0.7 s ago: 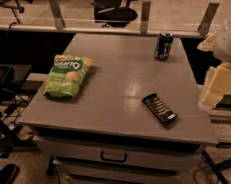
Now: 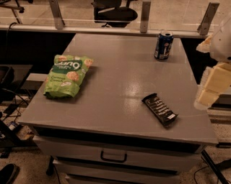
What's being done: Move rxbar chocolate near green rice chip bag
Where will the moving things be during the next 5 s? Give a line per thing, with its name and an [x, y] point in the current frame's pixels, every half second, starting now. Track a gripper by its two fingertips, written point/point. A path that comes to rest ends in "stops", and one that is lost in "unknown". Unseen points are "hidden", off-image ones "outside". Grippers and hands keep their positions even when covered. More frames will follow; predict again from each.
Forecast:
black chocolate rxbar: [160, 110] [160, 110] [160, 110] [160, 110] [160, 110] [158, 109] [153, 107] [142, 99] [119, 89] [101, 85] [96, 85]
robot gripper with yellow fingers: [200, 107]/[198, 49] [179, 114]/[186, 61] [158, 121]/[175, 74] [149, 128]/[168, 89] [147, 128]/[165, 96] [147, 123]/[161, 100] [146, 115]/[155, 101] [137, 104]/[143, 96] [115, 93]/[120, 86] [97, 89]/[101, 82] [92, 89]/[97, 81]

